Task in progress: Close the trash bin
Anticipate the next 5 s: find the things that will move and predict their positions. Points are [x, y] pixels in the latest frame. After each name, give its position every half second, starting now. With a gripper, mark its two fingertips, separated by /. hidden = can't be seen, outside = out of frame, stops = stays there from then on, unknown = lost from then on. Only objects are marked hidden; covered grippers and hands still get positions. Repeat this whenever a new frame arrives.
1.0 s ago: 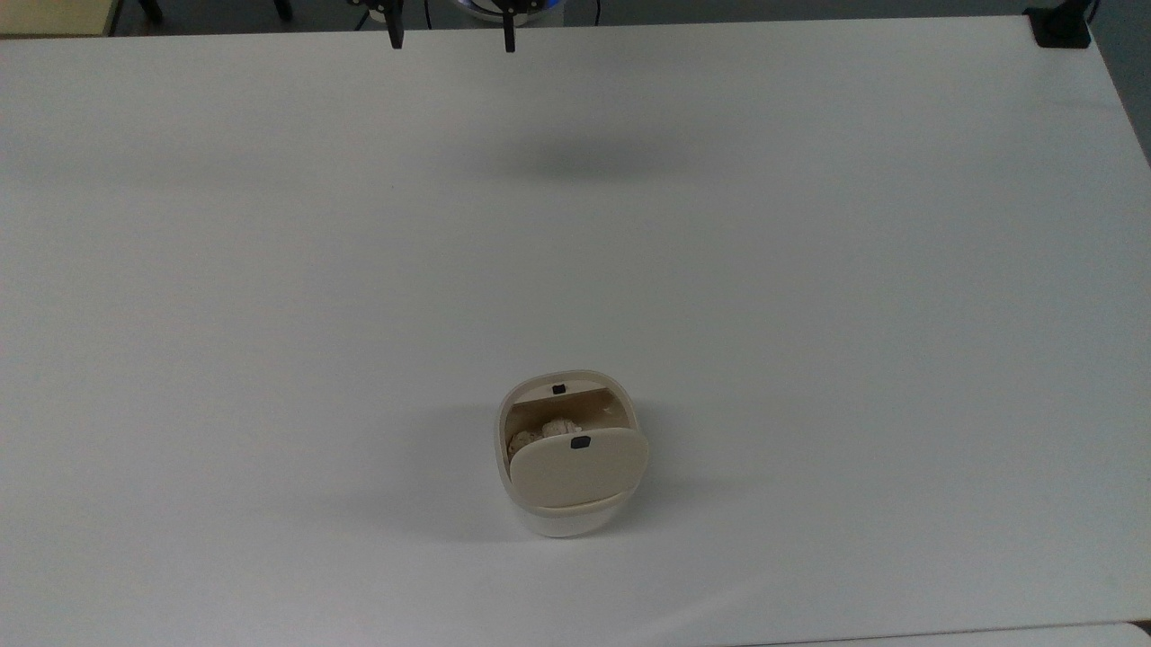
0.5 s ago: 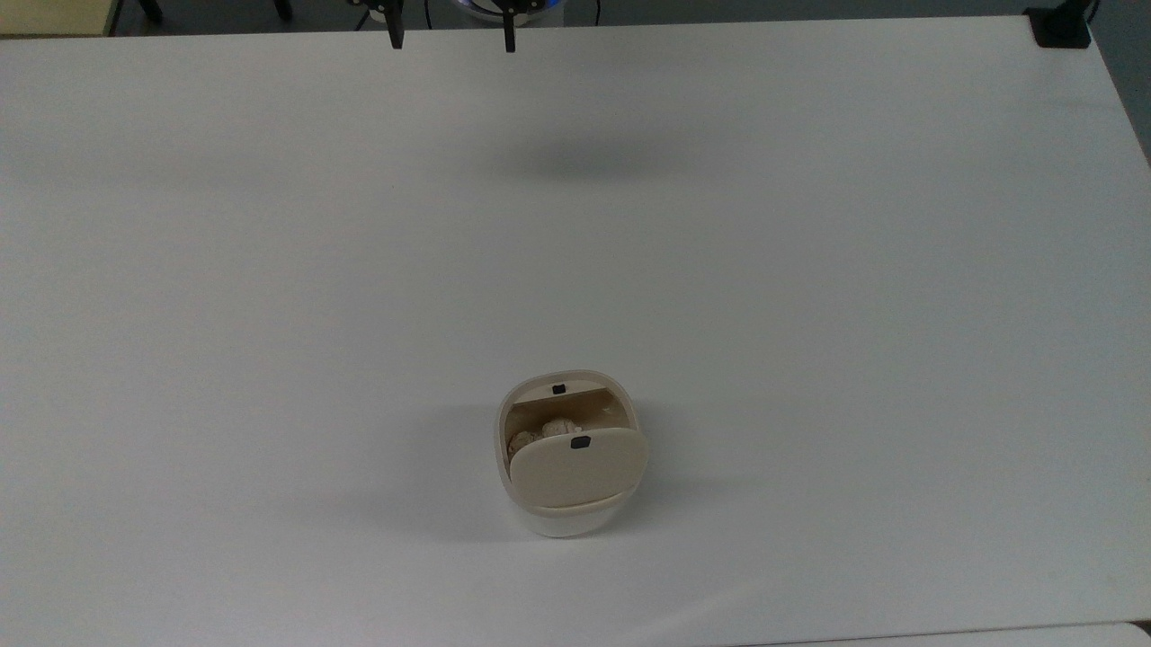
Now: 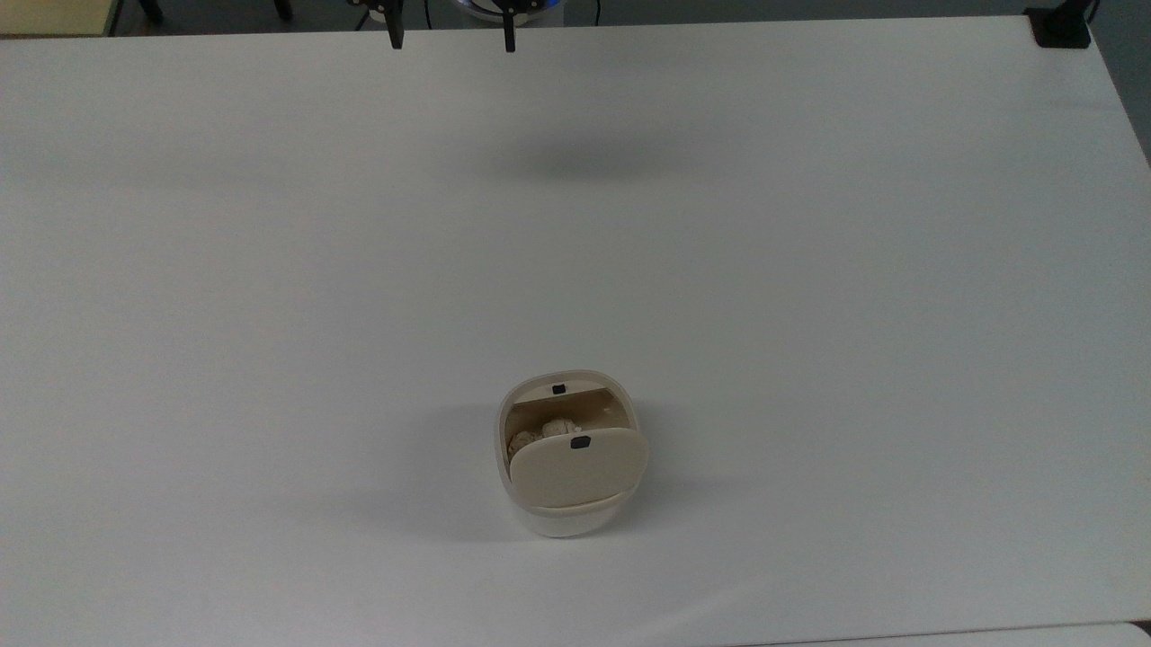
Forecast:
beige bin lid with black button: [577, 467] [577, 467] [577, 467] [577, 467] [577, 467] [577, 467] [577, 465] [576, 456] [571, 443] [569, 439] [565, 434]
gripper: [403, 43]/[505, 46] [401, 57]/[504, 50] [436, 169]/[490, 168] [526, 301]/[527, 301] [555, 408]/[555, 408] [570, 456]/[571, 456] [572, 463]/[572, 464] [553, 432]/[553, 432] [552, 416]/[552, 416] [564, 407]/[565, 407] [567, 402]/[568, 402]

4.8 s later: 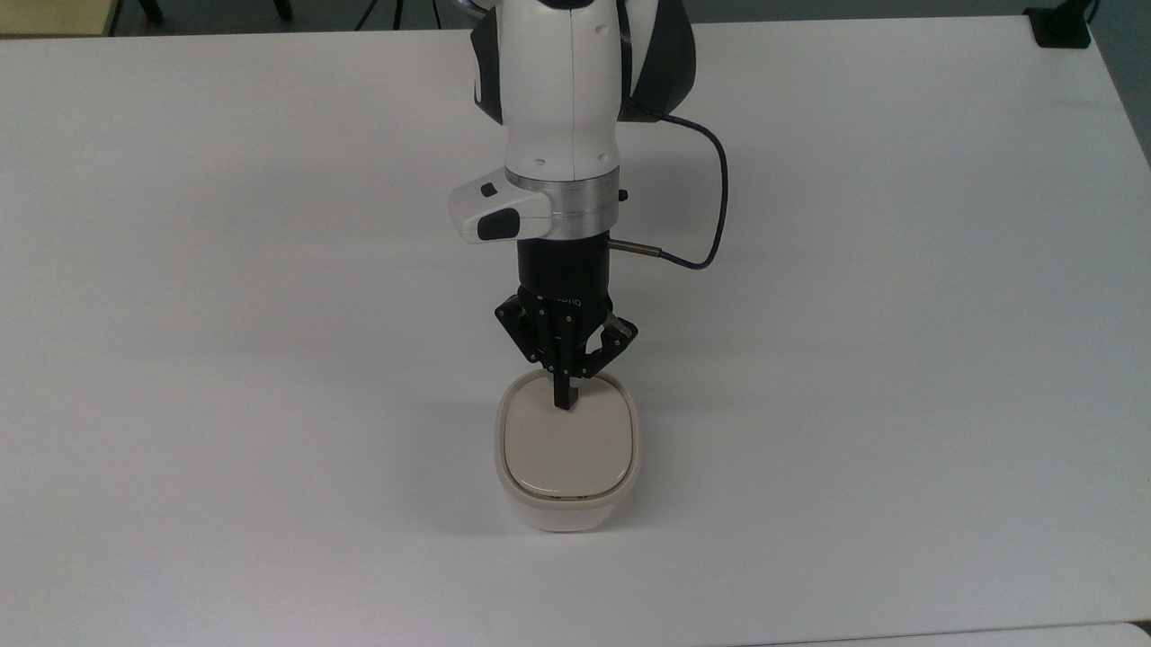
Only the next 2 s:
gripper: [567, 403]/[568, 403] [563, 391]/[564, 391] [517, 202]/[544, 212] outside/[568, 6] outside

